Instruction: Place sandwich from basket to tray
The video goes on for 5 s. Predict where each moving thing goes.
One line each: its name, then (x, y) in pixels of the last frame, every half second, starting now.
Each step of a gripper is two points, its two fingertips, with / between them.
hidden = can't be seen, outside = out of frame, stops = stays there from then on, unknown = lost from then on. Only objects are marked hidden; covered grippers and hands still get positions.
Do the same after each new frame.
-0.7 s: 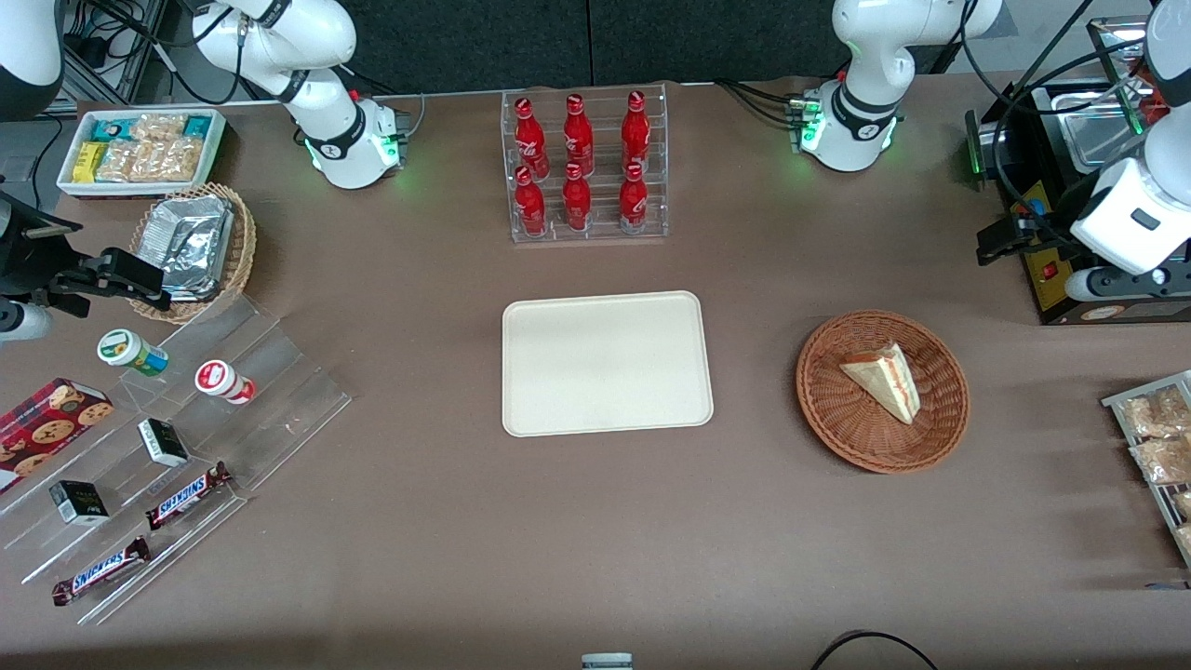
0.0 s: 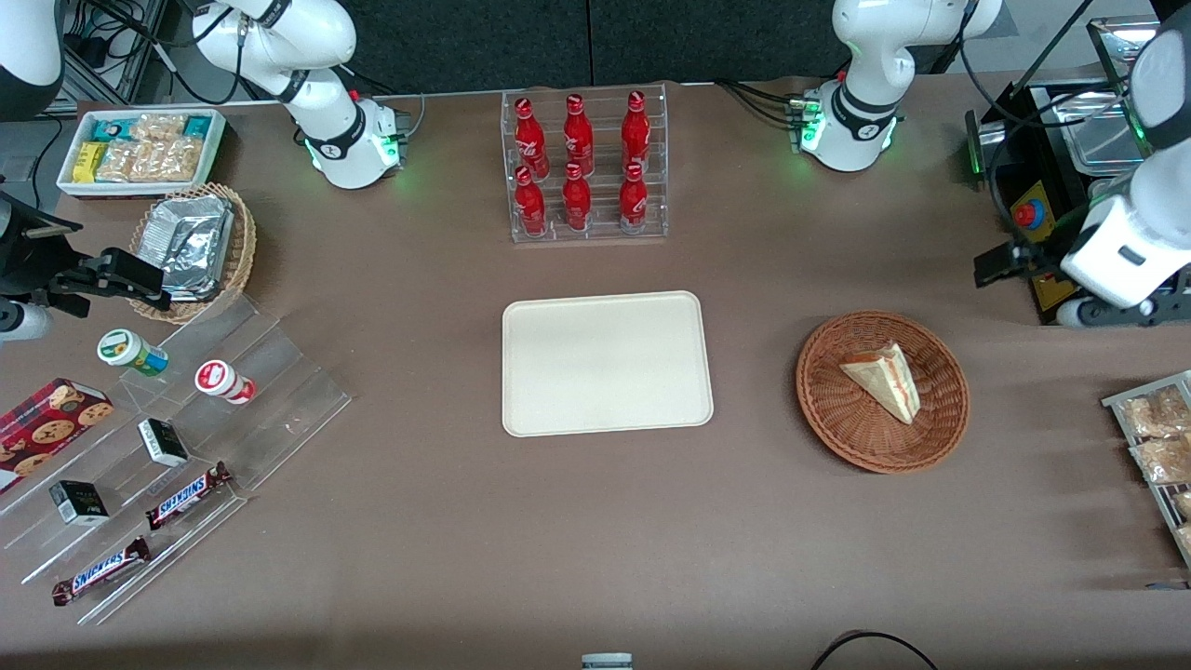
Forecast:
triangular sandwich: (886, 380) (886, 380) (886, 380) (886, 380) (886, 380) (886, 380) (886, 382) (867, 379) (836, 373) (757, 365) (681, 362)
gripper: (979, 282)/(1051, 276) (947, 325)/(1009, 312) (921, 351)/(971, 326) (897, 369)/(938, 340) (880, 375)/(918, 345) (866, 379)/(903, 349) (862, 376)/(894, 350) (877, 363)/(890, 354) (830, 339)/(838, 336) (750, 326)/(759, 325) (672, 321)/(680, 321)

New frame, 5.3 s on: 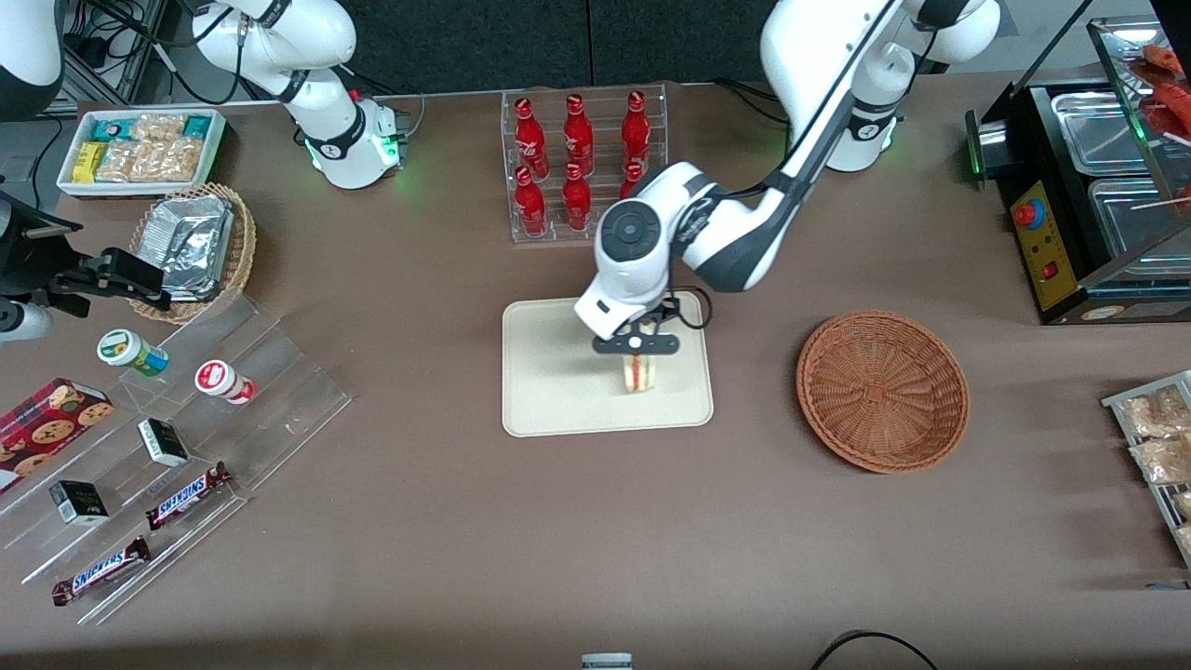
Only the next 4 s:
triangular sandwich: (638, 363) (610, 363) stops
gripper: (636, 325)/(644, 325) (606, 327)/(614, 327) (601, 327)/(609, 327) (604, 333)/(612, 333) (604, 335)/(615, 335) (581, 336)/(627, 334) (628, 339)/(683, 328) (739, 366)/(798, 351) (831, 338)/(895, 328)

